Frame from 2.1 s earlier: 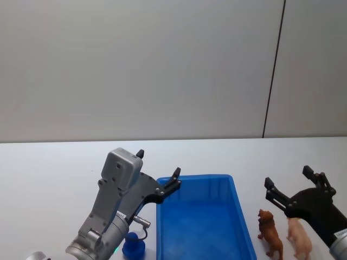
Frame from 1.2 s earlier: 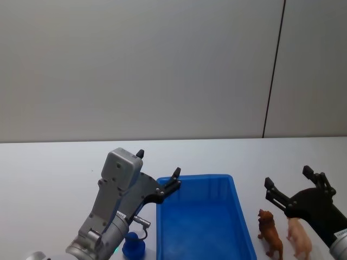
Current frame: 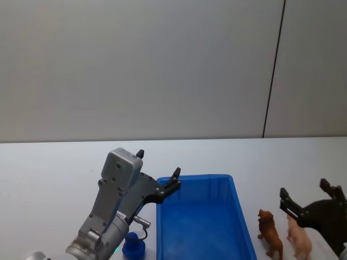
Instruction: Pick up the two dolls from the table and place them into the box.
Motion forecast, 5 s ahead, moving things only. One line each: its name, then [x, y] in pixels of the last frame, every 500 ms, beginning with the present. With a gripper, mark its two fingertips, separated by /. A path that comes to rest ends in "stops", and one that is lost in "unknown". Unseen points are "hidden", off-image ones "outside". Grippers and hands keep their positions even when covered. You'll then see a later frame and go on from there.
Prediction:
pink toy pig: [299, 237] [299, 237] [299, 237] [302, 235] [303, 235] [296, 214] [267, 194] [218, 213] [178, 248] stops
robot's right gripper: [283, 193]/[321, 184] [294, 213]/[331, 204] [296, 231]/[331, 223] [297, 237]/[316, 231] [298, 239]/[311, 236] [292, 219]/[304, 215] [264, 197]/[277, 191] [228, 203]/[243, 193] [216, 211]/[244, 193] [236, 210]/[268, 194] [259, 219]/[292, 206]

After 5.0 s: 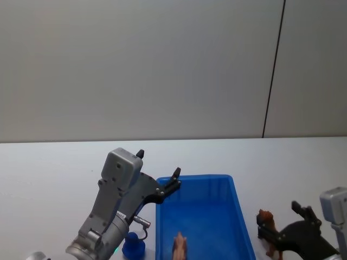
brown toy lion: [270, 233] [270, 233] [270, 233] [265, 221] [258, 206] [237, 209] [205, 226] [198, 229] stops
robot's left gripper: [141, 151]/[176, 168] [141, 151]/[176, 168] [141, 151]/[176, 168] [141, 151]/[176, 168] [141, 151]/[176, 168] [141, 151]/[176, 168] [141, 151]/[176, 168] [141, 151]/[176, 168] [139, 152]/[174, 169] [120, 165]/[155, 180] [107, 186]/[140, 202]
robot's right gripper: [259, 219]/[292, 206] [265, 238]/[297, 226] [259, 248]/[286, 236] [264, 247]/[278, 241] [261, 226]/[270, 222] [238, 204]/[249, 198] [218, 206]/[242, 191] [230, 205]/[261, 189] [244, 204]/[277, 191] [249, 204]/[282, 191] [250, 204]/[284, 192]

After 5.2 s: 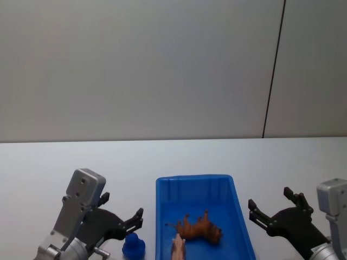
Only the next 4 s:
round blue toy: [133, 246] [133, 246] [133, 246] [134, 246] [134, 244] [141, 218] [151, 202] [179, 223] [207, 244]
robot's left gripper: [106, 195]/[139, 210] [108, 210]/[138, 225] [112, 220]/[141, 236] [121, 229]/[140, 240] [129, 230]/[138, 235] [132, 207]/[139, 211] [147, 184]/[151, 187] [171, 176]/[181, 185] [179, 171]/[202, 193]

